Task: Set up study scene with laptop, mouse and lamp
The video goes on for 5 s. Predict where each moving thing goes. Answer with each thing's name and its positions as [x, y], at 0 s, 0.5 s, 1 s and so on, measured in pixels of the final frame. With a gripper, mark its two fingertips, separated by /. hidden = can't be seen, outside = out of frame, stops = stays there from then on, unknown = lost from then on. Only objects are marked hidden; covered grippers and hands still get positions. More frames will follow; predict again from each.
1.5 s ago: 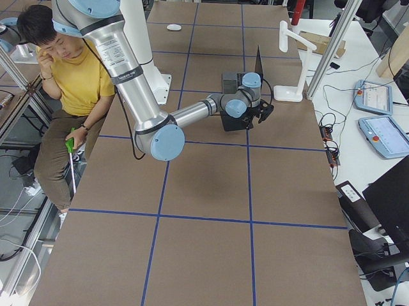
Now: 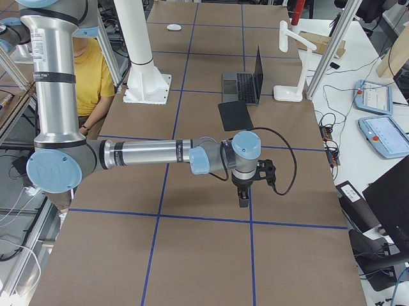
robot's left gripper: outside [207, 2]/[203, 5] [194, 7]/[191, 11] [186, 11]/[183, 15] [183, 14]/[180, 19] [181, 17]/[178, 22] [179, 19]/[176, 24] [177, 24]/[174, 30] [175, 25]/[172, 31] stops
robot's right gripper: [238, 183]/[241, 204] [229, 189]/[231, 210] [226, 191]/[228, 213] stops

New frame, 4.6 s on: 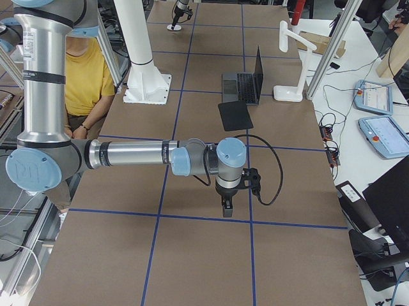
white computer mouse: [174, 27] [174, 27] [173, 27] [173, 27] [174, 28] [178, 33] [182, 38] [188, 43] [200, 53] [212, 62] [222, 73]
robot's left gripper: [174, 26]/[171, 31] [174, 26]/[171, 31] [173, 27]/[172, 31] [173, 27]/[171, 31] [172, 28]/[170, 31] [172, 29]/[170, 32] [178, 37]/[177, 40] [189, 46]/[189, 49] [200, 51]/[200, 54] [209, 60]/[210, 64] [222, 76]/[223, 81]
robot's right gripper: [224, 192]/[226, 214] [224, 192]/[226, 214] [225, 192]/[227, 213] [226, 191]/[228, 213] [225, 192]/[227, 214] [223, 194]/[225, 215] [222, 195]/[223, 217] [221, 197]/[222, 219] [221, 198]/[221, 219] [220, 200]/[220, 222] [220, 201]/[221, 223]

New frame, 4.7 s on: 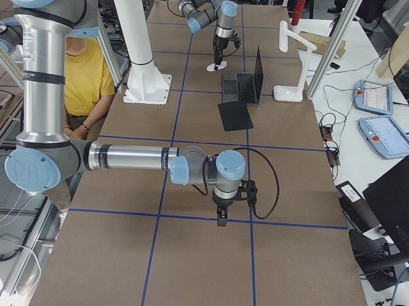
white computer mouse: [217, 66] [226, 78] [235, 90] [240, 99] [236, 104] [232, 109] [232, 112] stops
robot's left gripper: [215, 67]/[216, 71] [227, 82]/[228, 88] [236, 92]/[238, 98] [238, 102]/[240, 108] [231, 108]/[232, 114] [228, 109]/[230, 116] [230, 108]/[232, 115] [231, 107]/[234, 115] [231, 106]/[234, 115] [231, 100]/[233, 109] [231, 78]/[231, 86]

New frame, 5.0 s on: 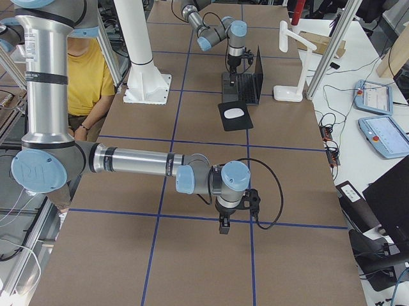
robot's left gripper: [231, 79]/[231, 87] [235, 51]/[233, 58] [241, 25]/[237, 31] [237, 4]/[233, 9] outside/[224, 1] outside stops
robot's right gripper: [222, 207]/[222, 229] [223, 206]/[223, 229] [222, 206]/[222, 229] [223, 205]/[223, 227] [223, 204]/[224, 226] [225, 202]/[226, 224] stops

